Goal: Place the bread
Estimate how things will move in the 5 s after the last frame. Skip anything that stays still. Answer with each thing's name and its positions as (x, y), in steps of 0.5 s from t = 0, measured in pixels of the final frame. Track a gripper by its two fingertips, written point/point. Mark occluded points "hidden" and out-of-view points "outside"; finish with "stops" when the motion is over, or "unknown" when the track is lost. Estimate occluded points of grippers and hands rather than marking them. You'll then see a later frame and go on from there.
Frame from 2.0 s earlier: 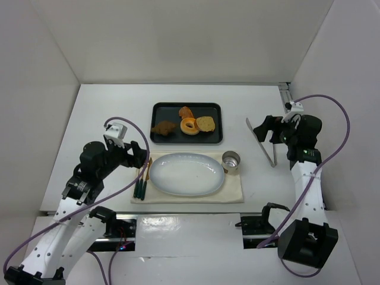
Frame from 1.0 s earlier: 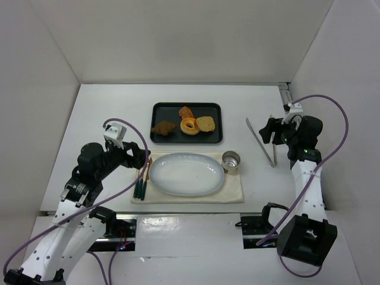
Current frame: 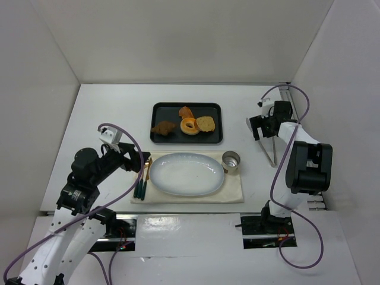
metal tongs: (265, 142) (265, 142) (265, 142) (264, 142) (264, 142) (264, 142) (265, 140) (258, 130) (242, 120) (227, 121) (214, 136)
robot's right gripper: (255, 136)/(272, 130) (259, 140)/(277, 135) (259, 143)/(276, 138) (258, 148)/(274, 143) (259, 149)/(275, 145) (260, 151)/(274, 147) (263, 150)/(270, 148) (261, 132)/(269, 129) (246, 127)/(253, 122) (230, 129)/(237, 123) (219, 145)/(225, 137)

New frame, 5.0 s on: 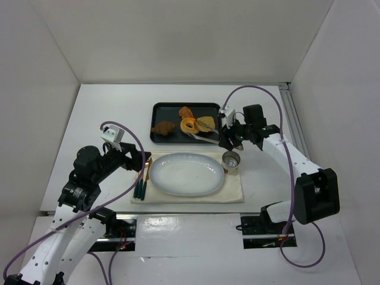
robot's right gripper: (219, 144)/(226, 136) (219, 143)/(225, 134) (220, 141)/(227, 132) (218, 143)/(225, 134) (220, 143)/(227, 136) (222, 143)/(228, 137) (222, 141)/(229, 134) (222, 141)/(229, 134) (222, 143)/(228, 137) (223, 143)/(227, 139) (223, 137)/(227, 133)

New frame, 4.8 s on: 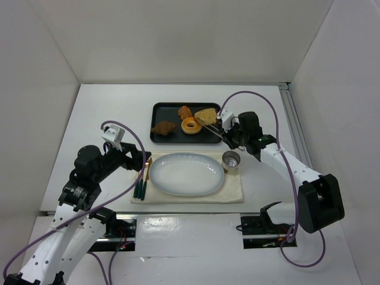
metal tongs: (217, 134) (216, 144) (213, 154) (213, 162) (211, 171) (210, 174) (214, 159) (247, 130) (265, 128) (266, 138) (265, 141)
slice of bread: (205, 117) (196, 127) (188, 142) (185, 154) (185, 165) (185, 170) stops
robot's right gripper: (223, 140)/(227, 136) (222, 145)/(225, 141) (221, 159)/(223, 154) (221, 167)/(222, 162) (220, 174)/(220, 169) (219, 180)/(219, 170) (220, 173)/(221, 162) (250, 129)/(258, 123) (264, 137)/(273, 136) (260, 148)/(274, 147) (265, 136)/(284, 135)

